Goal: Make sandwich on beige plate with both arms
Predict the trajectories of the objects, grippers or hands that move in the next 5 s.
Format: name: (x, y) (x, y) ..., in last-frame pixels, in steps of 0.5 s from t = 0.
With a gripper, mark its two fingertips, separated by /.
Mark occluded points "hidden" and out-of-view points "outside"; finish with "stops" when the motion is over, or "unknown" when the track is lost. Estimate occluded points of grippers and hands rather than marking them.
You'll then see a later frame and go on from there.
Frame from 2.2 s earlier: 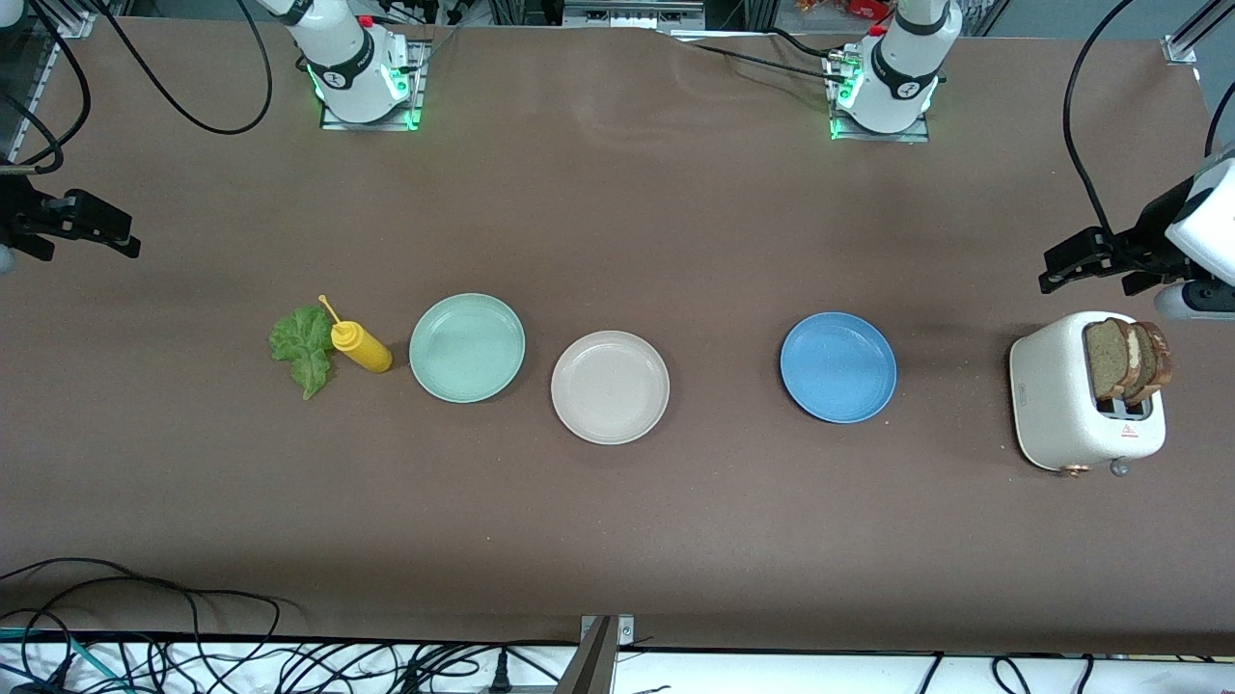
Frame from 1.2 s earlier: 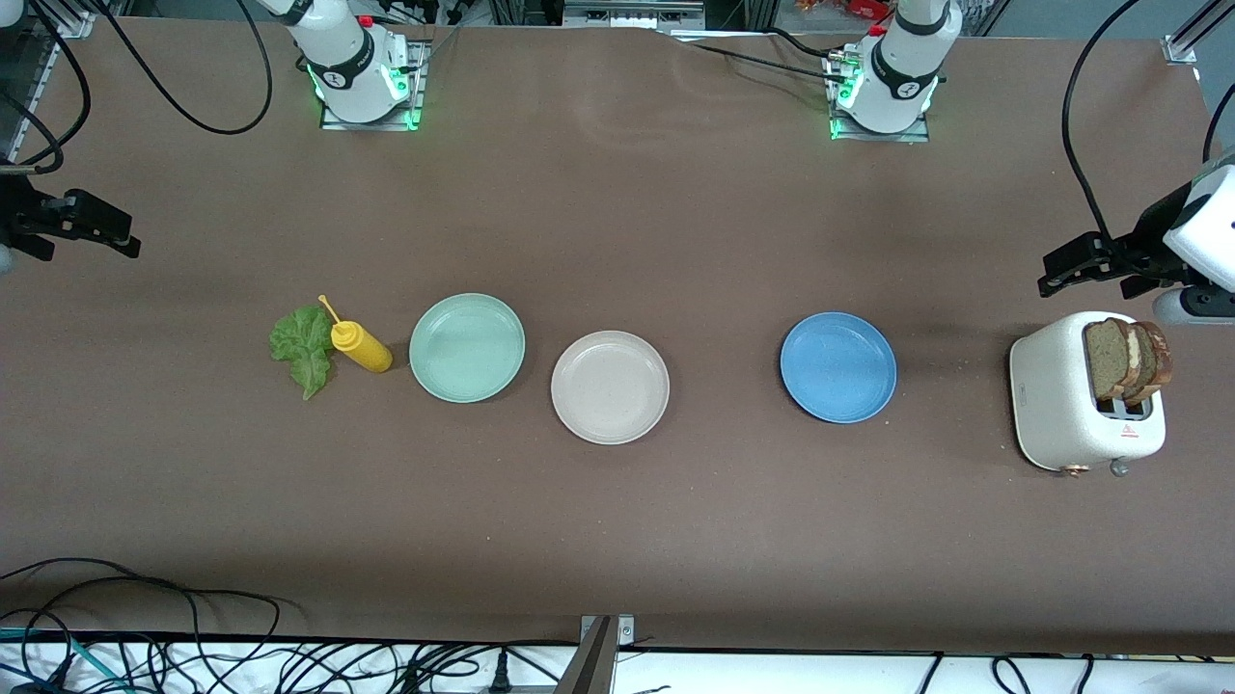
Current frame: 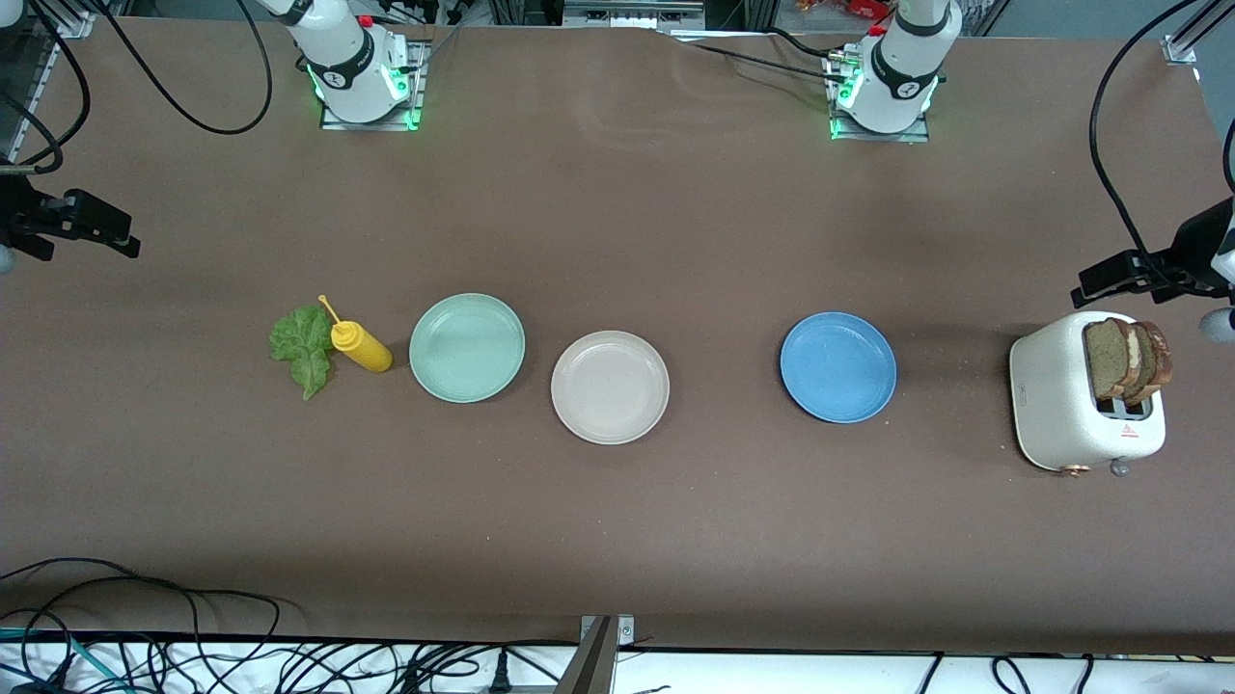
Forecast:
bread slice: (1106, 360) (1106, 360) (1106, 360) (1106, 360) (1106, 360) (1106, 360) (1106, 360) (1106, 360) (1106, 360) (1111, 360) (1141, 356)
robot's left gripper: (1077, 299)/(1151, 295) (1102, 327)/(1174, 319) (1098, 351)/(1165, 345) (1094, 366)/(1157, 361) (1080, 368)/(1143, 365) (1088, 366)/(1150, 364) (1087, 369)/(1147, 367) (1082, 366)/(1126, 365) (1102, 364)/(1113, 364) (1124, 364)/(1131, 364) (1163, 356)/(1171, 357)

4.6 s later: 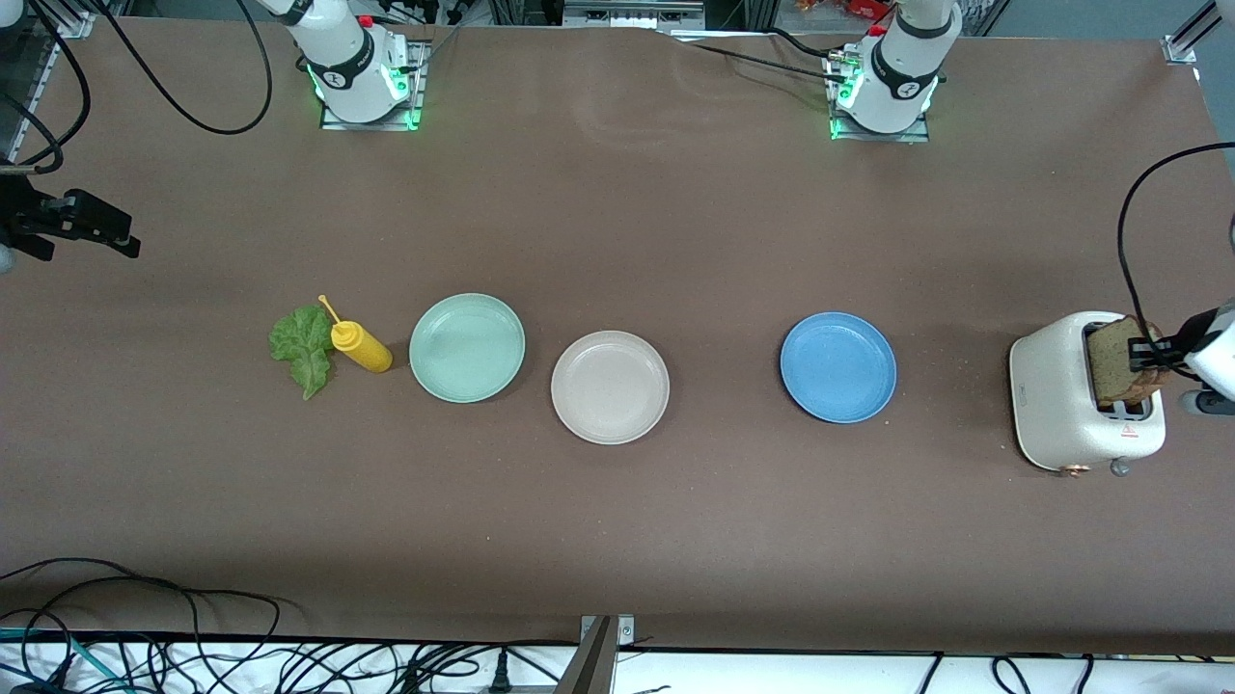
bread slice: (1115, 360) (1147, 355) (1081, 347) (930, 341) (800, 347) (715, 364) (650, 377) (616, 371) (605, 374) (618, 384) (624, 387)
robot's left gripper: (1134, 363)/(1141, 364) (1162, 353)/(1169, 353) (1099, 345)/(1106, 346) (943, 343)/(948, 345) (810, 343)/(814, 345) (721, 369)/(725, 371) (660, 381)/(664, 382) (624, 375)/(628, 375) (611, 376)/(615, 376) (621, 392)/(649, 391) (649, 402)/(691, 403)

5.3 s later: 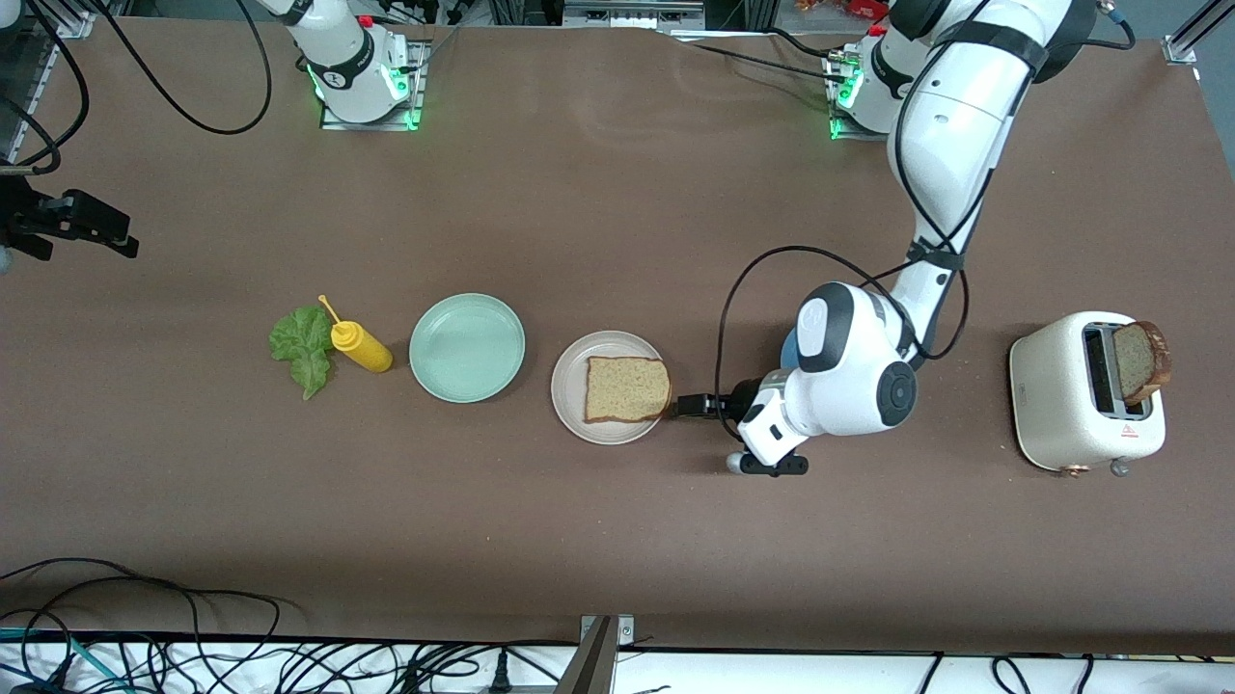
green lettuce leaf: (303, 347) (303, 347) (303, 347) (303, 347) (303, 347) (303, 347) (292, 348) (279, 354) (242, 346) (289, 333) (409, 328)
robot's left gripper: (672, 408)/(716, 412) (728, 414)/(774, 420) (808, 418)/(863, 426) (889, 424)/(949, 429) (932, 427)/(996, 429) (947, 420)/(1011, 421) (961, 418)/(1024, 417) (963, 418)/(1027, 417) (964, 418)/(1028, 417) (977, 415)/(1043, 415) (984, 406)/(1051, 405)
robot's right gripper: (51, 252)/(131, 250) (71, 261)/(148, 259) (135, 310)/(202, 309) (209, 335)/(265, 334) (257, 346)/(307, 345) (288, 346)/(315, 345) (299, 347)/(303, 347) (283, 355)/(286, 355) (233, 347)/(236, 347) (289, 333)/(292, 333) (411, 328)/(414, 329)

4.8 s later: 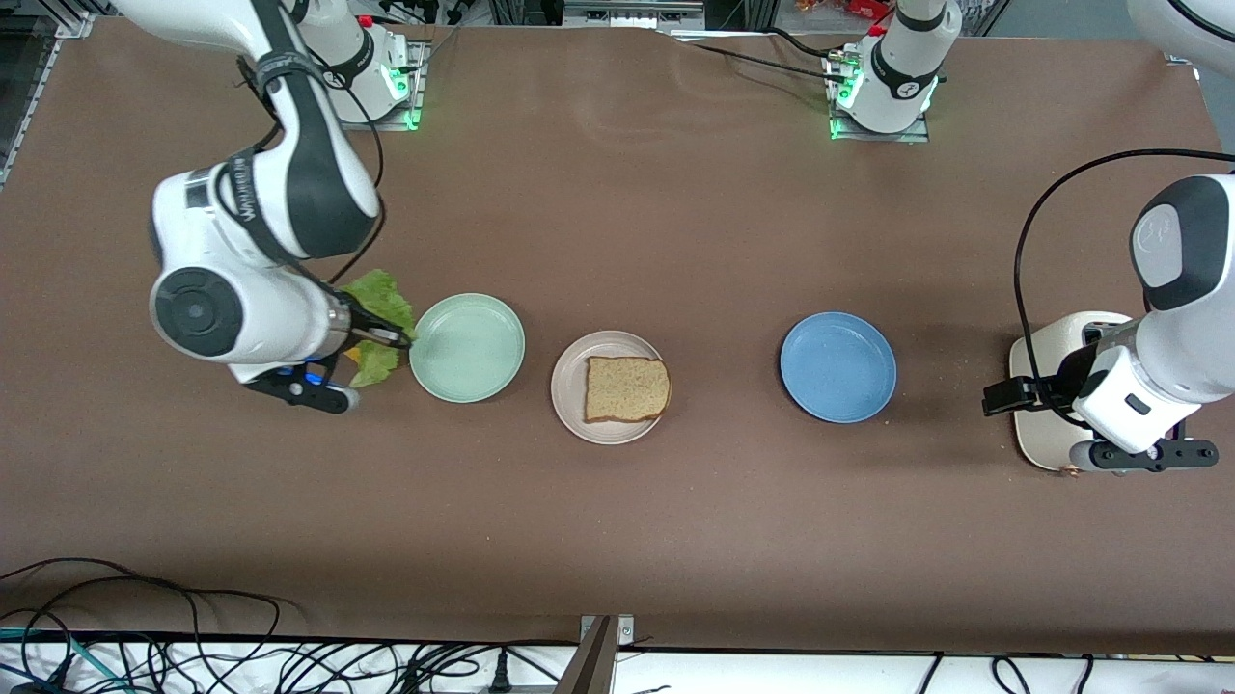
green lettuce leaf: (374, 324) (468, 336) (503, 357) (533, 380) (576, 389) (600, 386) (619, 388) stops
robot's left gripper: (987, 407)/(1054, 406) (984, 405)/(1050, 403) (990, 405)/(1057, 404) (991, 405)/(1058, 404) (997, 404)/(1065, 402) (1003, 405)/(1070, 402) (1007, 405)/(1074, 402) stops
robot's right gripper: (371, 325)/(375, 326) (470, 337)/(473, 339) (507, 359)/(509, 360) (537, 383)/(539, 385) (575, 405)/(578, 407) (605, 382)/(608, 383) (609, 370)/(625, 377) (591, 356)/(634, 375) (518, 364)/(569, 388) (374, 354)/(437, 368) (224, 350)/(294, 344)

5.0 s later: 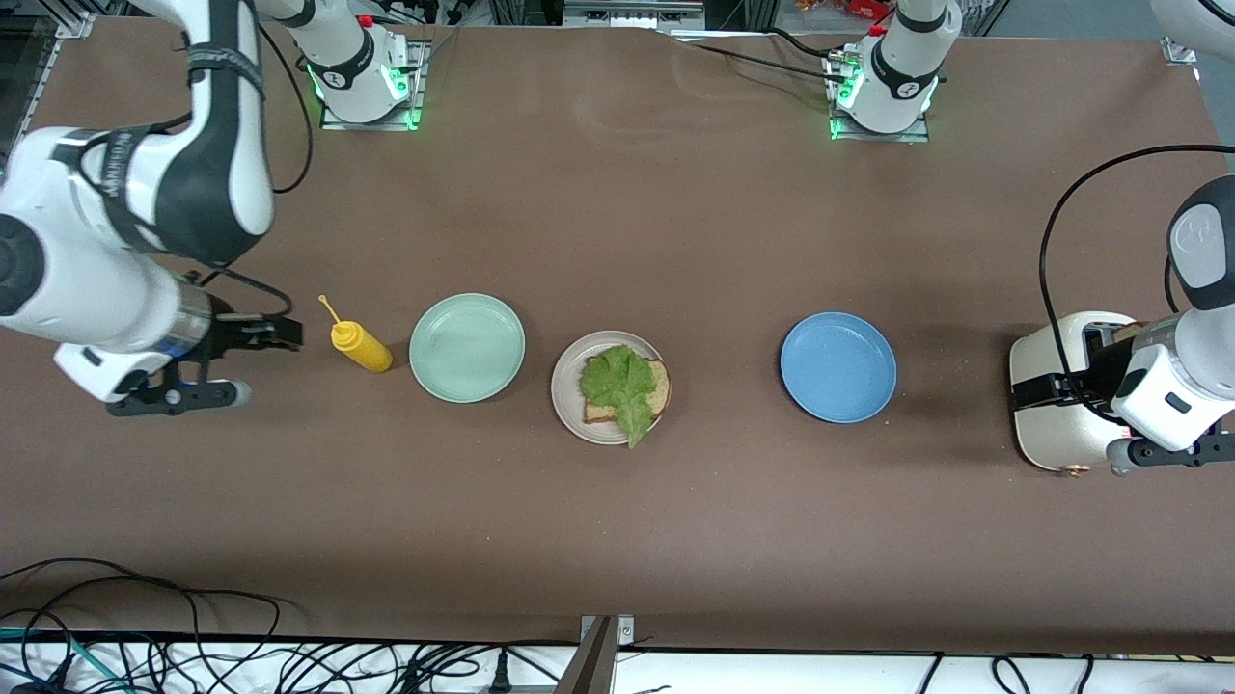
yellow mustard bottle: (359, 343) (359, 343) (359, 343) (359, 343) (359, 343) (359, 343) (359, 343) (358, 347) (356, 363) (354, 384) (401, 383)
robot's left gripper: (1014, 402)/(1080, 398) (998, 400)/(1064, 397) (1000, 402)/(1065, 396) (1004, 402)/(1072, 396) (1042, 403)/(1116, 396) (1108, 389)/(1183, 386) (1134, 377)/(1205, 376) (1120, 370)/(1182, 370) (1137, 361)/(1150, 361) (1144, 360)/(1152, 361) (1173, 368)/(1179, 369)
robot's right gripper: (221, 350)/(292, 344) (158, 354)/(214, 326) (177, 366)/(210, 321) (232, 382)/(250, 329) (301, 386)/(308, 335) (336, 379)/(339, 329) (366, 373)/(368, 325) (383, 359)/(384, 339) (374, 370)/(374, 359) (373, 391)/(374, 384) (403, 389)/(405, 382)

